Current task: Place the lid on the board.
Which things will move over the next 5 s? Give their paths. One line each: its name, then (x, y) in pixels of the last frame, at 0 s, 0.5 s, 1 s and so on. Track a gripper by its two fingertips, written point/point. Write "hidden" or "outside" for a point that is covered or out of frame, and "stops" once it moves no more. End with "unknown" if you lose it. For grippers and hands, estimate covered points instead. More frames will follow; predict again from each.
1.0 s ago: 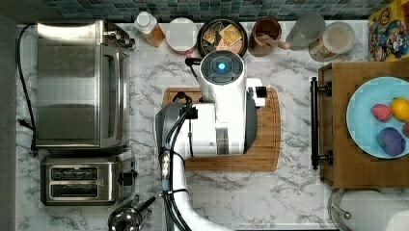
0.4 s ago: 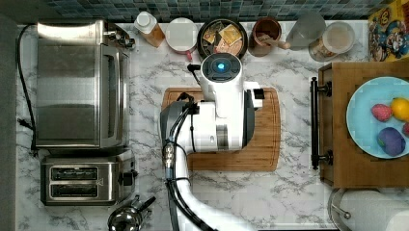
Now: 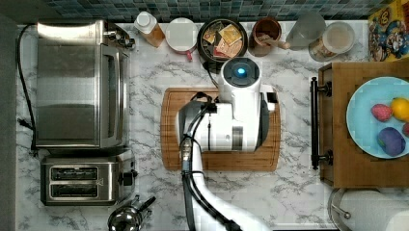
gripper: (241, 125)/(231, 116) (263, 133)/(254, 123) (271, 131)/(263, 120) (267, 131)/(260, 121) (268, 134)/(260, 123) (266, 137)/(258, 127) (271, 141)/(257, 123) (266, 144)/(249, 123) (264, 143)/(247, 123) stops

